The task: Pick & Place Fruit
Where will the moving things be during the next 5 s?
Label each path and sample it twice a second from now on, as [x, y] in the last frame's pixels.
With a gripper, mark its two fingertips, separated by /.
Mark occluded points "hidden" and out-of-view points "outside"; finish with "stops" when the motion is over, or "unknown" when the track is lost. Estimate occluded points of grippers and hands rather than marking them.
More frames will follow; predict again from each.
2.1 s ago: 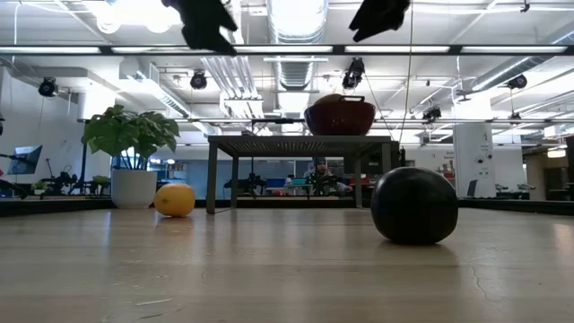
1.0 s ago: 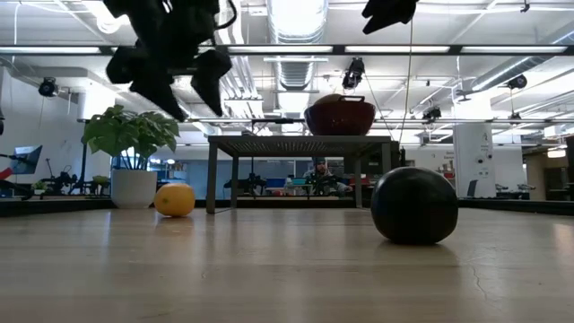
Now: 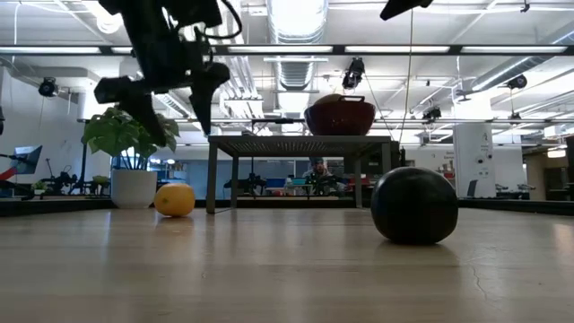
yellow mango: [174, 200] [174, 200] [175, 200] [175, 200] [174, 192] [177, 152] [231, 73] [290, 4] [318, 0] hidden hidden
robot's left gripper: [204, 132]/[162, 143] [195, 176]/[148, 181] [198, 199]/[149, 203] [198, 207]/[153, 211] [190, 208]/[156, 211] [192, 181]/[157, 180] [262, 38]/[232, 13] outside outside outside outside
robot's right gripper: outside/[384, 19] outside/[382, 19] [392, 14]/[385, 30] [392, 13]/[385, 31] [392, 15]/[385, 30] [393, 16]/[386, 31] [409, 25]/[402, 41] [394, 17]/[388, 31] outside outside outside

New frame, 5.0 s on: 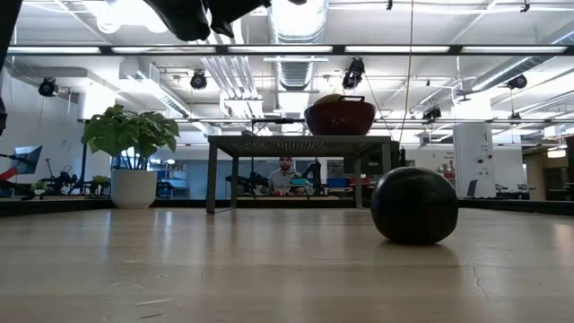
yellow mango: hidden hidden hidden hidden [361, 8] [359, 46] [355, 72] [353, 84] [355, 87] [355, 91] [355, 93]
robot's right gripper: outside outside outside outside [356, 15]/[361, 21] [357, 54]/[364, 62] [350, 81]/[359, 88] [351, 93]/[360, 99] [353, 95]/[363, 102] stops

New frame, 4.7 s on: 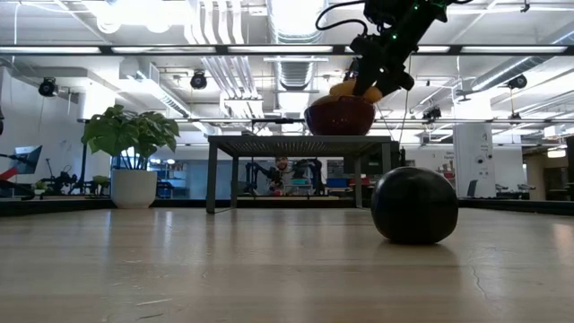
robot's right gripper: [353, 98]/[365, 105] [352, 95]/[364, 104] [351, 92]/[364, 101] [353, 86]/[364, 95] [352, 82]/[362, 90] [346, 62]/[353, 72] [357, 15]/[354, 30] outside/[379, 11] [423, 36]/[396, 69] [440, 131]/[401, 141] [421, 155]/[387, 162]

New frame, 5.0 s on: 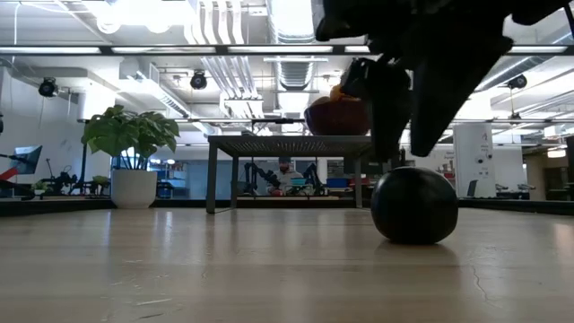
dark round plum: [414, 205] [427, 206] [440, 206] [443, 206] [440, 205] [428, 157] [408, 78] [388, 38] [372, 50] [358, 73] [352, 87]
robot's left gripper: outside outside outside outside outside outside outside outside [289, 8]/outside [287, 16]/[285, 8] [286, 19]/[283, 11]
robot's right gripper: [421, 155]/[387, 162] [430, 191]/[396, 194] [460, 221]/[414, 217] [468, 235]/[420, 227] [456, 233]/[418, 226] [460, 206]/[425, 204] [419, 91]/[401, 110] [386, 34]/[381, 54] [358, 45]/[360, 58] [343, 77]/[349, 85] [330, 92]/[337, 98]

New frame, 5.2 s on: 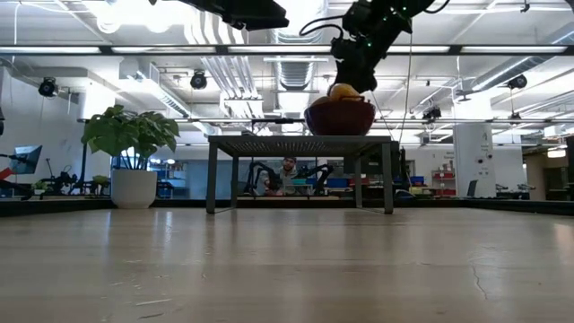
dark round plum: [352, 91] [353, 93] [355, 96] [355, 98] [354, 103] stops
robot's left gripper: [286, 21]/[282, 13] [286, 21]/[282, 12] [286, 20]/[282, 12] [286, 20]/[282, 12] [286, 20]/[282, 12] outside outside outside [146, 5]/[146, 5] [139, 31]/[139, 31] [144, 69]/[144, 69]
robot's right gripper: [331, 97]/[337, 103] [335, 101]/[342, 108] [339, 103]/[346, 110] [340, 104]/[347, 111] [335, 91]/[343, 100] [330, 52]/[331, 59] [350, 7]/[350, 8] [393, 2]/[393, 2] [407, 26]/[407, 26] [434, 50]/[434, 50] [455, 82]/[455, 82]

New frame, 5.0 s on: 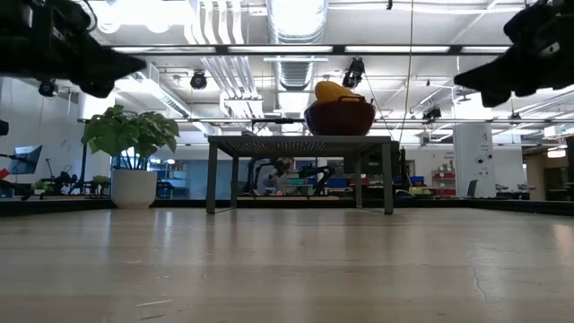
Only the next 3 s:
robot's left gripper: [144, 69]/[144, 69] [148, 101]/[148, 101] stops
robot's right gripper: [455, 82]/[455, 82] [448, 115]/[448, 115] stops

